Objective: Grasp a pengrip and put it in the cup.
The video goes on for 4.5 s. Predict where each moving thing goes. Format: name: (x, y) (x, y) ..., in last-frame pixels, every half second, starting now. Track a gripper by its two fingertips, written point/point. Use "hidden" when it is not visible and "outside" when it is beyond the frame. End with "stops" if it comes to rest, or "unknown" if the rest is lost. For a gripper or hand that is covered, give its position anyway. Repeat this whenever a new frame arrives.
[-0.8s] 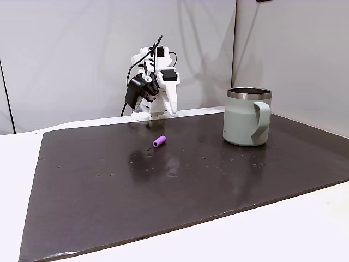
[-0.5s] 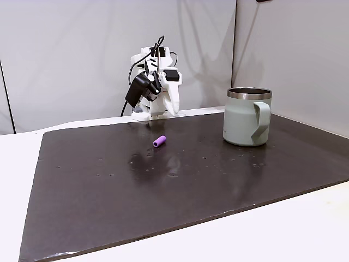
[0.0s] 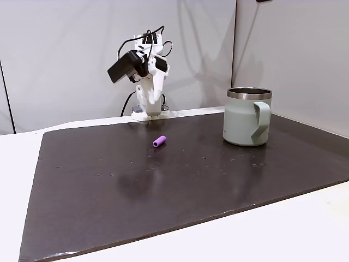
purple pen grip: (159, 141) (159, 141) (159, 141) (159, 141) (159, 142) (168, 139) (189, 97) hidden hidden hidden
white robot gripper: (152, 103)/(156, 100) (133, 98)/(136, 95) (136, 114)/(145, 113) (140, 131)/(154, 132) (145, 144)/(160, 147) (163, 141)/(170, 142) (185, 99)/(192, 100) (209, 85)/(220, 83) (233, 80)/(250, 74) (247, 77)/(268, 69)

